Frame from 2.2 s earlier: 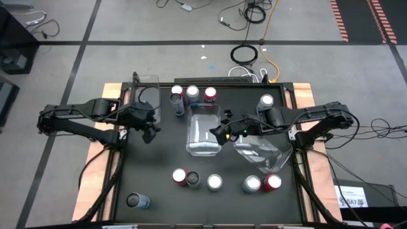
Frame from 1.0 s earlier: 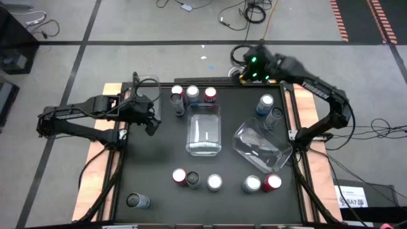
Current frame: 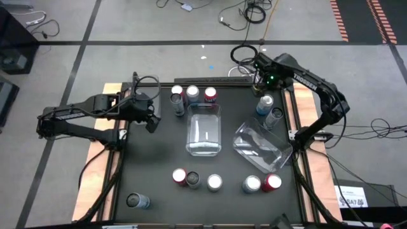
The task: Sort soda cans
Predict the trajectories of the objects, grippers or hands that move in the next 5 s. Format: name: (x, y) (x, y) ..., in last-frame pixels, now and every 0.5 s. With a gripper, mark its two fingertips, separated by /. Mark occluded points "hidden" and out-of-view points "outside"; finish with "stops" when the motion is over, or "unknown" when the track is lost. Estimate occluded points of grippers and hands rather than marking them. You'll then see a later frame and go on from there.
blue and silver can: (265, 105) (265, 105) (265, 105) (264, 105) (264, 105) (264, 105) (264, 105) (242, 103) (220, 100) (201, 102) (198, 114)
robot's right gripper: (261, 97)/(274, 92) (260, 100)/(272, 97) (258, 101)/(270, 97) (259, 101)/(272, 98) (259, 99)/(272, 96) (259, 102)/(272, 99) (259, 104)/(270, 101) (258, 98)/(269, 96) (231, 84)/(241, 80) (204, 104)/(213, 95) (197, 116)/(205, 107)

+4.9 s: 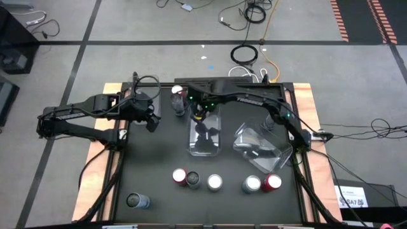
robot's right gripper: (199, 115)/(207, 106) (195, 118)/(203, 109) (192, 119)/(201, 108) (192, 111)/(201, 100) (185, 93)/(194, 82) (189, 89)/(199, 79) (187, 89)/(198, 80) (188, 96)/(199, 87) (186, 98)/(196, 89) (190, 97)/(197, 91) (190, 96)/(197, 89)

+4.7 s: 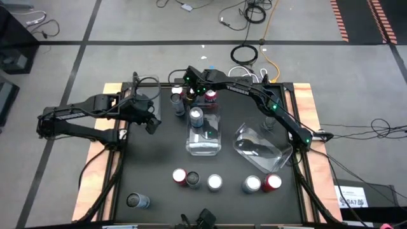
silver can: (193, 95) (194, 95) (195, 88) (207, 99) (209, 112) (209, 115) stops
robot's right gripper: (190, 97)/(197, 91) (190, 95)/(197, 88) (192, 91)/(200, 84) (205, 100)/(213, 91) (207, 113)/(214, 103) (204, 117)/(212, 108) (205, 118)/(212, 110) (207, 116)/(214, 109) (207, 117)/(214, 109) (206, 116)/(215, 107) (209, 110)/(221, 101)

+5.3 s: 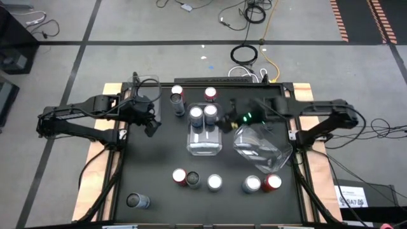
silver can: (214, 183) hidden hidden hidden hidden hidden (198, 131) (197, 131) (196, 131) stops
robot's right gripper: (213, 124)/(224, 117) (216, 163)/(232, 159) (211, 183)/(227, 174) (207, 187)/(223, 178) (210, 186)/(221, 180) (216, 165)/(228, 160) (199, 128)/(211, 125) (191, 131)/(203, 128) stops

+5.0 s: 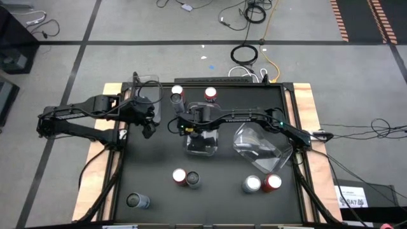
robot's right gripper: (188, 129)/(201, 127) (187, 130)/(201, 127) (182, 128)/(198, 124) (202, 137)/(217, 127) (216, 172)/(230, 158) (225, 189)/(238, 175) (223, 185)/(237, 172) (240, 194)/(257, 186) (242, 182)/(260, 180) (240, 188)/(257, 186) (241, 185)/(253, 182)

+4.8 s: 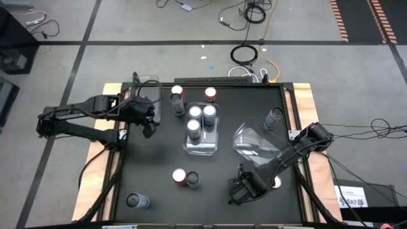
blue and silver can: hidden hidden (224, 143) (209, 125) stops
robot's left gripper: (155, 116)/(160, 124) (155, 116)/(160, 124) (155, 116)/(160, 124) (155, 115)/(160, 124) (155, 115)/(160, 124) (155, 115)/(159, 123) (156, 110)/(160, 120) (159, 109)/(163, 119) (160, 111)/(163, 121) (163, 106)/(168, 115) (158, 97)/(159, 98)
robot's right gripper: (241, 185)/(255, 182) (237, 179)/(248, 175) (224, 137)/(235, 134) (205, 121)/(217, 119) (203, 125)/(215, 121) (202, 125)/(215, 120) (203, 117)/(217, 112) (218, 129)/(233, 125) (231, 148)/(241, 148) (254, 122)/(254, 122) (239, 126)/(239, 126)

